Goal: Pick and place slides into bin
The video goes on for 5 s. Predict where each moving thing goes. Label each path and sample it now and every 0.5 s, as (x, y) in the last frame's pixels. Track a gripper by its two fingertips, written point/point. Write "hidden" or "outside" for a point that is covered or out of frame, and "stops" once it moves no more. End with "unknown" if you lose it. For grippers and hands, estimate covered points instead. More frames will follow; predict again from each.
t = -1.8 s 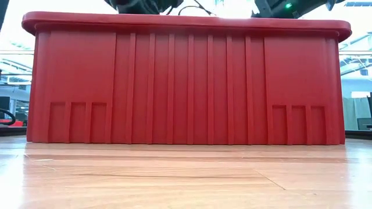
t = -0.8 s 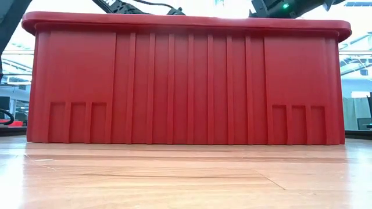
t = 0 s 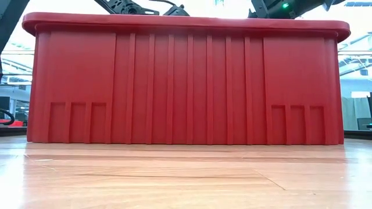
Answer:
left gripper: (176, 114)/(163, 114) (185, 84)/(169, 84) (179, 50)/(164, 46) outside outside outside outside (82, 5)/(77, 1) (70, 15)/(63, 12) (65, 20)/(56, 15) (74, 23)/(60, 17)
right gripper: (237, 78)/(245, 78) (237, 77)/(245, 77) (240, 63)/(249, 63) (250, 48)/(258, 48) (264, 31)/(269, 30) (273, 15)/(278, 14) (278, 2)/(283, 1) outside (303, 1)/(307, 2) (317, 9)/(321, 11) (319, 18)/(328, 19)

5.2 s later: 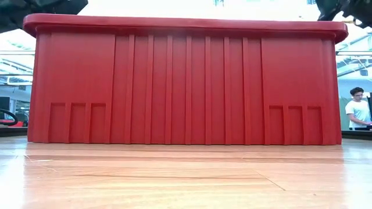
left gripper: (78, 24)/(63, 17) (89, 13)/(73, 17) (90, 14)/(76, 18) stops
right gripper: (318, 21)/(329, 21) (299, 11)/(313, 17) (297, 13)/(311, 18) stops

